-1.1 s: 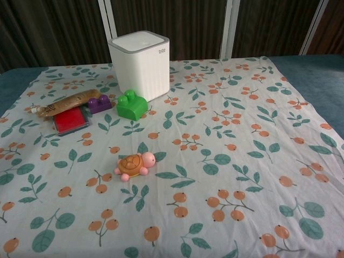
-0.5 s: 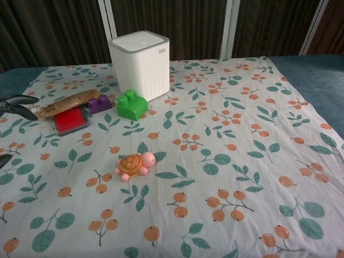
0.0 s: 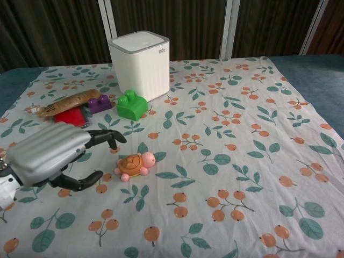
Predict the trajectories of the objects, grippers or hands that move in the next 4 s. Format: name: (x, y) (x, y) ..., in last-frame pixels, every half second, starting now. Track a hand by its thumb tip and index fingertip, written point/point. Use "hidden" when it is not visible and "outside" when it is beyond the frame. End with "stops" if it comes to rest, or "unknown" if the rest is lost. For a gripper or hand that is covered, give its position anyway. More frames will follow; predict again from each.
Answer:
pink and orange toy turtle: (135, 166) (135, 166) (136, 163) (133, 151) (137, 160) (137, 162) (130, 163) (133, 163) (136, 163)
silver and black robot hand: (102, 173)/(126, 141) (120, 175)/(139, 148) (129, 174)/(143, 152) (130, 157)/(138, 142) (130, 169)/(149, 139) (132, 173)/(151, 143) (133, 166)/(137, 155) (133, 166)/(145, 146) (82, 166)/(107, 115)

